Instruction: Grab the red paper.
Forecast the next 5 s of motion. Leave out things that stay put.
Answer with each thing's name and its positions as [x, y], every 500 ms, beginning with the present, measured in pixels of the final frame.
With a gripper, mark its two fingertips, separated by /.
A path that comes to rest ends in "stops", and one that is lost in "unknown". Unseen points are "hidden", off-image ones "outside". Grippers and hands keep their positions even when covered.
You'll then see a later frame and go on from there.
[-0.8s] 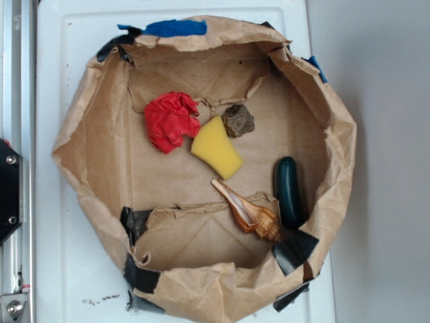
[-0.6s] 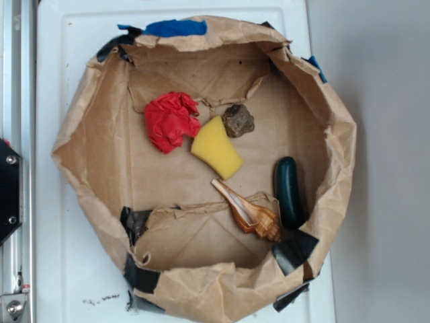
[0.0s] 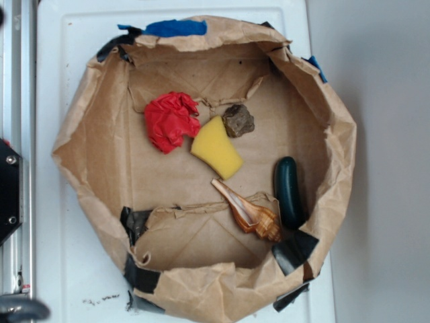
crumpled red paper: [171, 121] [171, 121] hidden hidden [171, 121] [171, 121] [171, 121] [171, 121] [167, 121] [164, 123] [159, 131]
black robot gripper: outside [49, 183]/[59, 103] [141, 170]/[151, 94] [198, 167]/[208, 96] [214, 157]/[223, 93] [196, 146]/[208, 88] [184, 136]/[202, 81] [171, 136]/[196, 82] [160, 141]/[184, 89] [156, 144]/[178, 95] [155, 153]/[169, 108]

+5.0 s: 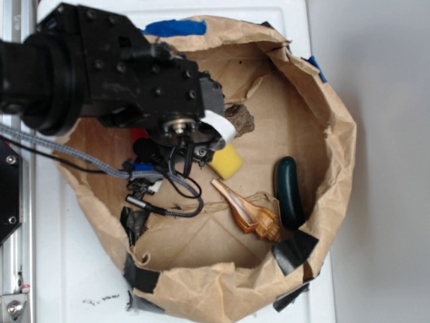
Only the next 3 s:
crumpled red paper: [159, 131] [160, 131] [160, 131] [157, 132] [147, 128] [140, 124] [147, 127]
black robot gripper: [155, 153]/[169, 108] [156, 148]/[166, 116] [156, 147]/[165, 117] [153, 148]/[162, 118] [144, 144]/[157, 113] [138, 140]/[154, 108] [146, 144]/[162, 110]

